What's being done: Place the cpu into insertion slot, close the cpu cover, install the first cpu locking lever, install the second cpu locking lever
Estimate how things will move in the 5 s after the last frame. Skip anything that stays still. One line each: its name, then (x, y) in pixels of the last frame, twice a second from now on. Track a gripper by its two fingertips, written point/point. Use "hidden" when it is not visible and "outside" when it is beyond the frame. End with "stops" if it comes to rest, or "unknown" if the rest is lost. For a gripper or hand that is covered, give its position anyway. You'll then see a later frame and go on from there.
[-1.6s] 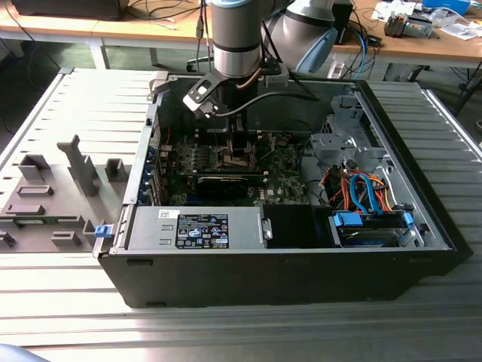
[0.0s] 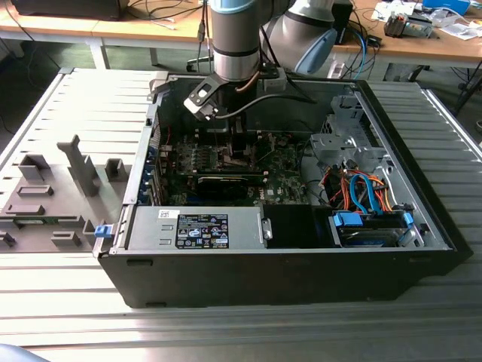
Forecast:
gripper: (238, 158)/(236, 145) (237, 160)/(235, 147) (235, 165)/(233, 151) (235, 166)/(233, 151) (235, 166)/(233, 149) (234, 166)/(232, 149) (232, 167)/(231, 150) (230, 166)/(229, 149) (229, 165)/(229, 148) stops

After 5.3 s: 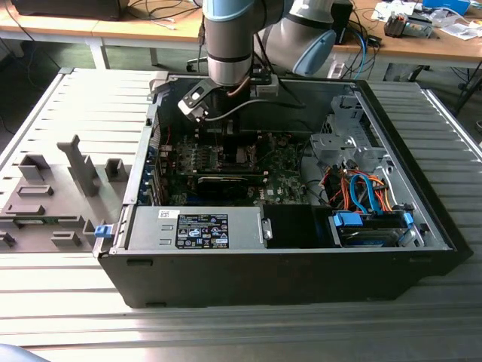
gripper: (233, 162)/(233, 145) (246, 163)/(244, 146) (247, 167)/(245, 150) (247, 166)/(245, 149) (245, 164)/(243, 147) (241, 162)/(238, 144) (240, 164)/(236, 145) (240, 165)/(236, 147) stops

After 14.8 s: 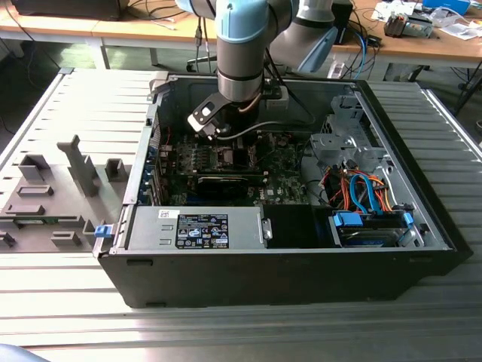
gripper: (239, 169)/(238, 150) (239, 167)/(238, 148) (240, 161)/(238, 142) (239, 156)/(238, 141) (239, 153)/(238, 146) (239, 154)/(238, 145) (239, 157)/(238, 141) stops

